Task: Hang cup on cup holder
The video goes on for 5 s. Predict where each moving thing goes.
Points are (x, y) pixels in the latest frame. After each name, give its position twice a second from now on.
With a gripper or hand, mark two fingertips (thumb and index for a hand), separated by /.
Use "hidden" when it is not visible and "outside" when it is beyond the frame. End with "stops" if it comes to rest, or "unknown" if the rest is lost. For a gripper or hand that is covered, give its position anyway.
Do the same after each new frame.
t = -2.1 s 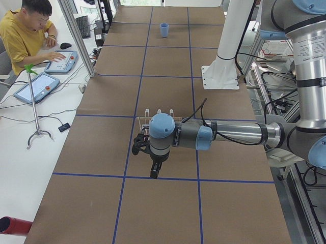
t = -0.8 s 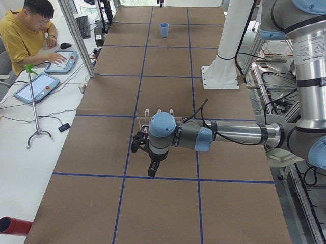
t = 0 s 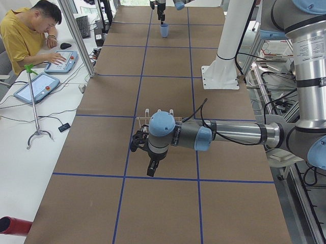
light blue cup: (164, 30) (163, 30) (162, 29) (157, 28) (152, 26) (152, 23) (160, 23) (168, 23) (171, 23) (175, 22) (178, 23)
hand on the left: (61, 55)/(67, 60) (60, 56)/(66, 60) (59, 56)/(65, 61) (59, 55)/(65, 60) (60, 54)/(66, 59) (61, 52)/(67, 56) (61, 52)/(67, 56) (60, 52)/(66, 56) (57, 48)/(62, 52) (54, 45)/(58, 49) (52, 43)/(55, 47)
robot's left gripper: (152, 173)/(158, 156) (151, 173)/(158, 156) (150, 171)/(157, 154) (133, 151)/(143, 137) (126, 128)/(138, 115) (130, 94)/(138, 79) (145, 64)/(147, 47) (160, 51)/(158, 34) (170, 41)/(167, 26) (174, 40)/(171, 24) (178, 38)/(175, 23)
robot's right gripper: (162, 26)/(160, 22) (163, 28)/(162, 26) (163, 27)/(163, 26) (157, 24)/(157, 24) (151, 22)/(151, 22) (152, 20)/(152, 20) (157, 20)/(157, 20) (168, 26)/(167, 26) (172, 28)/(172, 29) (173, 28)/(173, 29) (175, 30)/(175, 30)

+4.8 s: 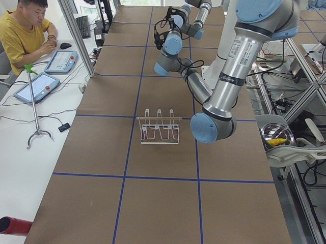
light blue cup: (177, 22) (180, 23) (182, 23) (181, 24) (177, 25) (174, 26) (166, 33) (156, 43) (147, 53) (146, 66) (144, 80)
robot's left gripper: (176, 39)/(174, 23) (179, 38)/(176, 22) (179, 36)/(177, 23) (179, 35)/(177, 23) (178, 34)/(176, 22) (173, 35)/(172, 23) (163, 42)/(162, 30) (153, 50)/(152, 38) (146, 59)/(147, 48) (145, 70)/(147, 61) (143, 86)/(146, 78)
robot's right gripper: (174, 29)/(174, 30) (177, 30)/(177, 31) (178, 31)/(178, 32) (179, 29)/(178, 33) (180, 20)/(176, 33) (168, 26)/(165, 35) (155, 27)/(154, 31) (151, 22)/(151, 22) (154, 17)/(153, 14) (158, 12)/(157, 7) (161, 7)/(159, 2)

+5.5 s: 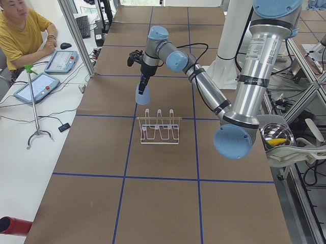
light blue cup: (143, 94) (142, 97) (142, 101) (143, 104) (144, 108) (147, 112) (148, 115) stops
hand on the left: (52, 43)/(55, 47) (52, 43)/(55, 47) (52, 43)/(55, 47) (52, 43)/(55, 47) (41, 36)/(42, 39) (25, 26)/(23, 28) (14, 21)/(10, 21) (11, 21)/(6, 18) stops
robot's left gripper: (141, 94)/(144, 86) (139, 98)/(142, 90) (141, 101)/(144, 93) (141, 104)/(144, 97) (140, 109)/(144, 102) (144, 113)/(147, 106) (146, 115)/(149, 108) (144, 115)/(148, 106) (140, 114)/(146, 105) (127, 132)/(135, 121) (125, 158)/(133, 143)

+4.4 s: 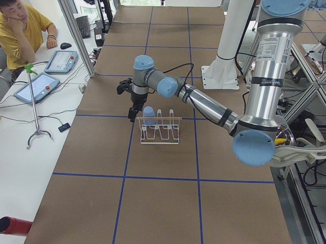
robot's left gripper: (129, 126)/(137, 116) (123, 154)/(132, 140) (133, 167)/(140, 150) (140, 172)/(145, 155) (144, 173)/(149, 156) (147, 172)/(152, 154) (149, 171)/(154, 154) stops

